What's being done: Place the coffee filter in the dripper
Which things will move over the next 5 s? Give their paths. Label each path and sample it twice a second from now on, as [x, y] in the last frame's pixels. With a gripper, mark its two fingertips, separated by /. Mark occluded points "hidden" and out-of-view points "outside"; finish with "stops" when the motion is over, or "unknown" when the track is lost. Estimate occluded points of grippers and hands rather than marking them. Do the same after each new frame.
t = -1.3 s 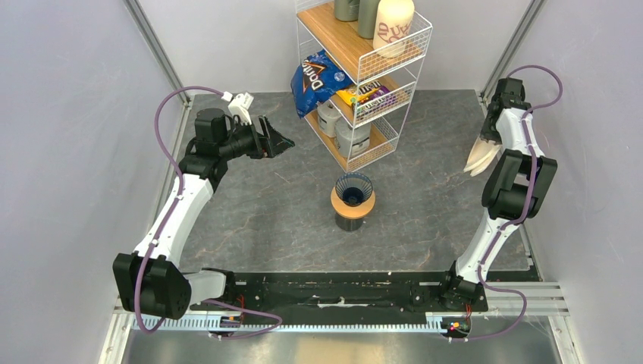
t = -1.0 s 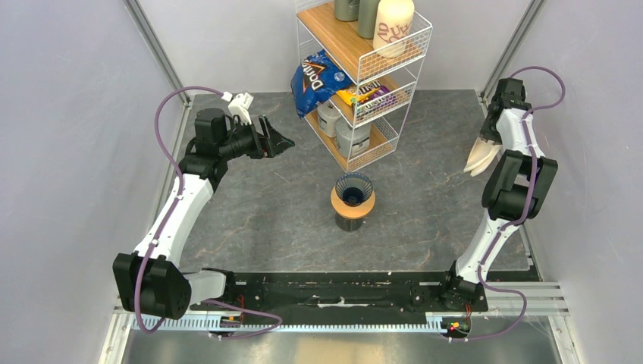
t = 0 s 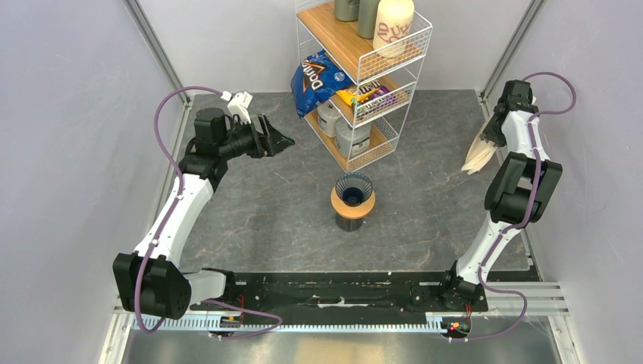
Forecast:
white paper coffee filter: [481, 149] [481, 149] [481, 149] [481, 149] [481, 149] [483, 145] [476, 138] [431, 145] [383, 165] [364, 185] [358, 189]
robot's left gripper: [278, 142]/[293, 141] [278, 142]/[293, 141] [278, 142]/[293, 141] [278, 142]/[293, 141] [279, 142]/[294, 141] [278, 140]/[293, 138] [272, 135]/[290, 136] [293, 145]/[303, 163] [336, 158]/[340, 179] [340, 169]/[341, 183] [344, 184]/[344, 184]
robot's right gripper: [491, 142]/[496, 145] [489, 140]/[497, 144] [491, 135]/[497, 139] [488, 139]/[494, 142] [490, 142]/[492, 143] [489, 141]/[489, 141] [492, 123]/[492, 123] [434, 140]/[434, 140] [386, 156]/[386, 156] [372, 172]/[372, 172] [365, 177]/[365, 177]

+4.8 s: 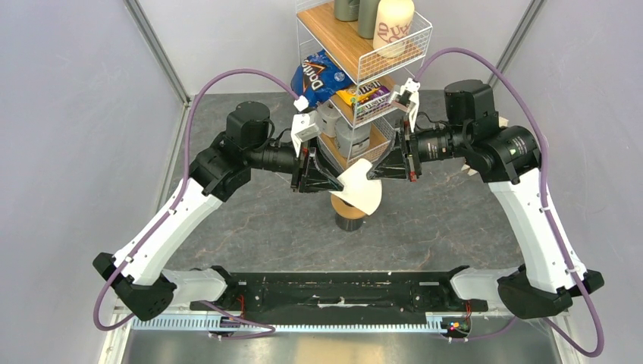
white paper coffee filter: [360, 186] [355, 194] [357, 188] [357, 177] [357, 167] [358, 153] stops
robot's left gripper: [343, 179]/[344, 187] [343, 186]/[343, 186] [345, 182]/[345, 182] [345, 169]/[345, 169] [331, 144]/[335, 162] [316, 140]/[323, 175] [335, 149]/[338, 180] [337, 155]/[338, 173] [336, 150]/[339, 179] [338, 154]/[340, 178] [338, 156]/[340, 178]
robot's right gripper: [367, 174]/[367, 174] [364, 180]/[364, 180] [363, 185]/[364, 179] [361, 187]/[361, 182] [357, 170]/[357, 170] [358, 154]/[358, 154] [354, 160]/[354, 160] stops

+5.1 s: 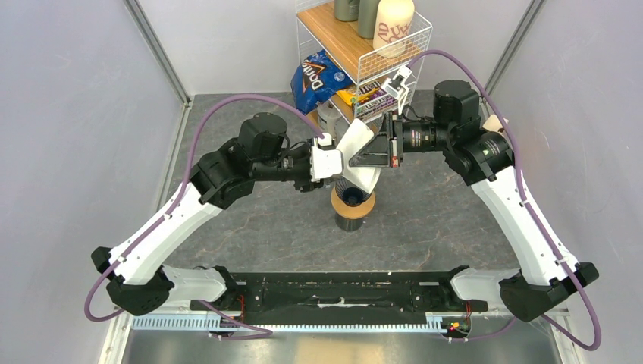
white paper coffee filter: [359, 156] [360, 144] [371, 171] [376, 192] [373, 199] [367, 216] [368, 240] [367, 246] stops
robot's left gripper: [338, 159]/[339, 179] [323, 148]/[332, 177] [299, 107]/[313, 131] [342, 152]/[350, 177] [340, 152]/[350, 182] [349, 163]/[346, 199] [368, 214]/[346, 243] [375, 216]/[355, 239] [377, 223]/[363, 238] [370, 232]/[357, 243] [373, 228]/[352, 247]
robot's right gripper: [350, 161]/[350, 161] [358, 153]/[358, 153] [383, 171]/[383, 171] [392, 198]/[392, 198] [373, 194]/[373, 194] [366, 211]/[366, 211] [366, 236]/[366, 236] [364, 243]/[364, 243] stops

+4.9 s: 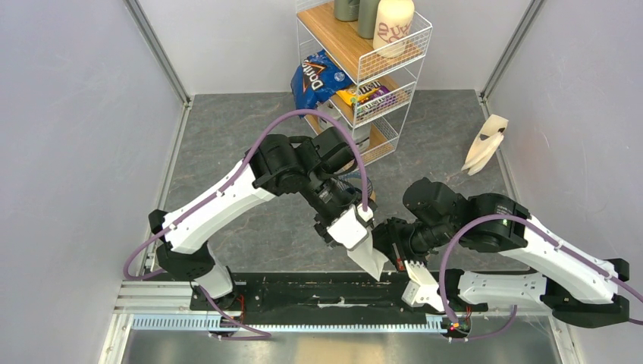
white paper coffee filter: [368, 249] [366, 250] [368, 248] [370, 245] [368, 242] [367, 240] [364, 243] [360, 243] [362, 237] [367, 232] [369, 229]
robot's left gripper: [372, 229]/[352, 248] [371, 228]/[355, 243] [367, 231]/[354, 243] [361, 232]/[350, 240] [359, 235]/[350, 241] [354, 238]/[354, 238] [353, 237]/[353, 237] [350, 233]/[350, 233] [351, 223]/[351, 223] [354, 219]/[354, 219] [355, 215]/[355, 215]
robot's right gripper: [362, 242]/[362, 242] [361, 243]/[361, 243] [363, 242]/[363, 242] [363, 241]/[363, 241] [366, 240]/[366, 240] [363, 238]/[363, 238] [371, 235]/[356, 230] [388, 215]/[378, 189] [391, 169]/[407, 150] [367, 200]/[377, 185] [364, 216]/[373, 198]

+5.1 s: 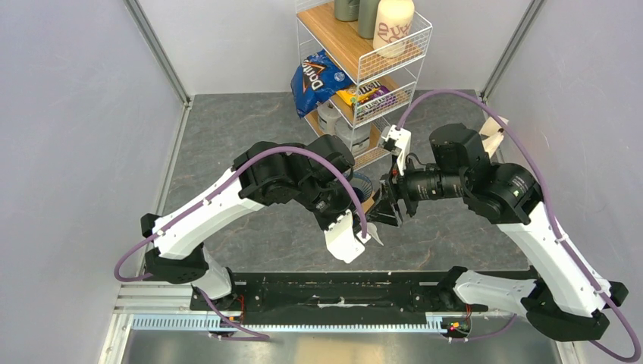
white paper coffee filter: [370, 228] [373, 223] [375, 219] [378, 200] [380, 157] [375, 135] [375, 143] [371, 147] [368, 149] [365, 155] [364, 161]
robot's left gripper: [354, 214]/[354, 214] [354, 213]/[354, 213] [354, 210]/[354, 210] [359, 204]/[357, 206] [345, 150]/[349, 179] [352, 105]/[378, 126] [349, 105]/[374, 122] [348, 114]/[373, 132] [342, 120]/[362, 134] [347, 129]/[358, 139] [348, 134]/[359, 148]
robot's right gripper: [364, 216]/[372, 198] [364, 206]/[370, 196] [360, 207]/[367, 197] [366, 200]/[366, 200] [386, 154]/[386, 154] [374, 135]/[374, 135] [375, 144]/[375, 144] [373, 146]/[373, 146] [374, 143]/[374, 143] [368, 150]/[368, 150] [365, 157]/[365, 157]

